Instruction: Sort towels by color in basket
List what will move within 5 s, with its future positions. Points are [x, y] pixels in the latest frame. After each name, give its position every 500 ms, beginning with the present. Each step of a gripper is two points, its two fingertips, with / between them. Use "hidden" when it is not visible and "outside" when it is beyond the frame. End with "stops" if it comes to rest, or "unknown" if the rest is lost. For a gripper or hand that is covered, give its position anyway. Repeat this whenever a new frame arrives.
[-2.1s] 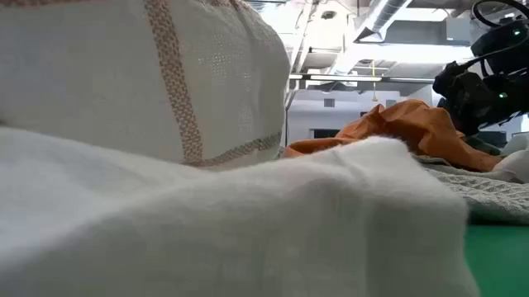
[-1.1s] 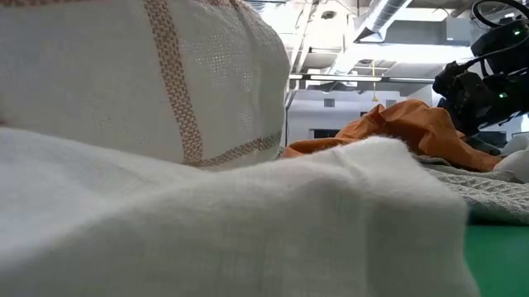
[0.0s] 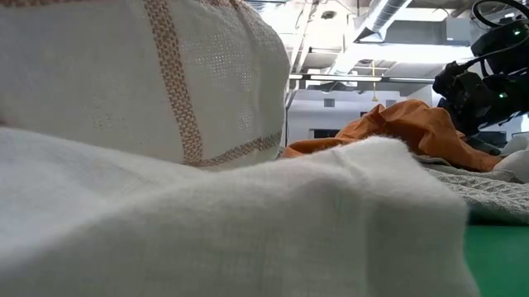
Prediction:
orange towel: [413, 137] [413, 137] [413, 137] [413, 137] [413, 137] [414, 139] [415, 142] [417, 144] [360, 102] [303, 60] [261, 42]
robot's left gripper: [144, 98]/[143, 94] [144, 97]/[143, 94] [145, 95]/[145, 89] [142, 89]/[140, 82] [136, 54]/[133, 46] [139, 41]/[137, 31] [154, 51]/[154, 38] [154, 49]/[154, 36] [165, 30]/[163, 27] [164, 13]/[163, 6] [166, 12]/[168, 8]
robot's right gripper: [402, 140]/[402, 141] [402, 140]/[402, 141] [402, 140]/[402, 141] [401, 136]/[401, 137] [391, 70]/[390, 72] [382, 82]/[376, 90] [387, 133]/[376, 135] [375, 140]/[375, 140] [315, 62]/[315, 63] outside outside

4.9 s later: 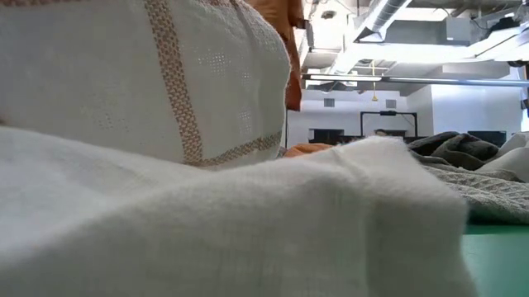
orange towel: [266, 38] [240, 58] hidden hidden hidden hidden hidden hidden hidden hidden hidden
robot's left gripper: [167, 13]/[169, 8] [151, 5]/outside [149, 10]/[150, 3] [149, 9]/[150, 3] [150, 4]/outside [150, 5]/outside [149, 8]/[151, 1] [149, 12]/[150, 5] [151, 18]/[150, 10] [163, 35]/[161, 28] [145, 23]/[143, 15]
robot's right gripper: outside outside [256, 43]/[256, 44] [254, 53]/[255, 54] [235, 82]/[235, 83] [225, 110]/[225, 111] [224, 140]/[225, 140] [227, 121]/[231, 125] [257, 46]/[258, 58] [233, 1]/[226, 23] [202, 24]/[194, 47]

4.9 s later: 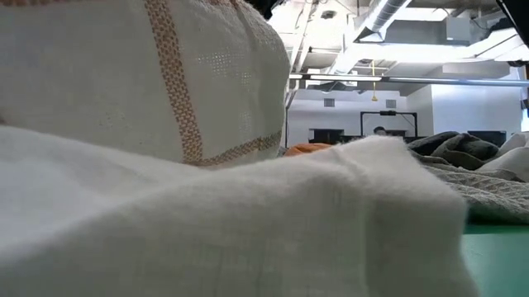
dark gray towel: hidden hidden hidden hidden [237, 69] [244, 66] [241, 58] [256, 50] [272, 52] [287, 57] [284, 66]
robot's left gripper: [146, 22]/[143, 13] [145, 29]/[147, 22] [142, 35]/[143, 27] [134, 43]/[131, 34] [134, 42]/[131, 34] [145, 19]/[143, 11] [146, 18]/[143, 8] [147, 22]/[146, 11] [156, 30]/[155, 21] stops
robot's right gripper: [204, 28]/[198, 48] outside/[168, 21] [119, 51]/[134, 80] [134, 97]/[139, 103] [180, 61]/[180, 61] outside outside outside outside outside outside

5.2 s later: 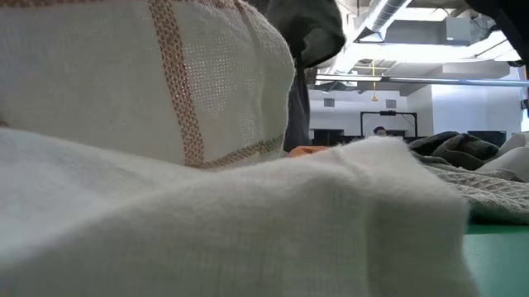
dark gray towel: [283, 70] [260, 92] [264, 126] [264, 134] [264, 134] [264, 134] [264, 134] [264, 134] [264, 138] hidden [266, 142]
robot's left gripper: [157, 27]/[158, 19] [156, 31]/[156, 23] [156, 30]/[157, 22] [156, 30]/[156, 22] [156, 30]/[156, 22] [155, 32]/[155, 24] [152, 37]/[152, 28] stops
robot's right gripper: outside outside [248, 72]/[248, 73] [231, 116]/[232, 117] [239, 67]/[246, 75] [293, 92]/[297, 100] [303, 114]/[308, 119] [297, 124]/[308, 125] [276, 143]/[290, 136] [282, 171]/[295, 161] [288, 166]/[289, 165]

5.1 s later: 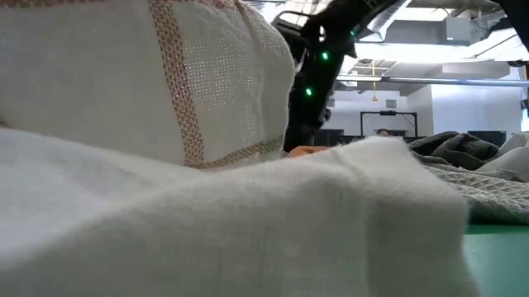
dark gray towel: [266, 142] [264, 121] [248, 103] hidden hidden hidden hidden hidden hidden hidden hidden
robot's right gripper: [287, 157]/[287, 157] [278, 84]/[278, 84] [241, 21]/[242, 21] [218, 55]/[218, 56] [222, 117]/[222, 117] [244, 142]/[244, 141] [242, 138]/[243, 138] [229, 148]/[230, 148] [234, 165]/[234, 164] [228, 151]/[235, 150] [232, 109]/[239, 111]

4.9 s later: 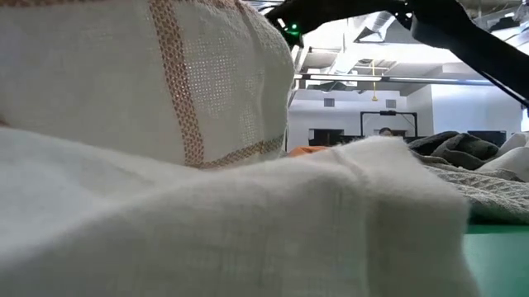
robot's left gripper: [151, 34]/[151, 26] [151, 34]/[151, 26] [151, 34]/[151, 26] [152, 34]/[151, 26] [155, 28]/[154, 19] [158, 20]/[157, 11] stops
robot's right gripper: [234, 116]/[241, 117] [216, 96]/[221, 101] [216, 122]/[222, 129] [228, 146]/[237, 151] [234, 129]/[243, 131] [231, 143]/[240, 144] [230, 114]/[240, 118] [241, 156]/[250, 157] [233, 117]/[242, 119] [234, 161]/[242, 160] [227, 115]/[236, 119]

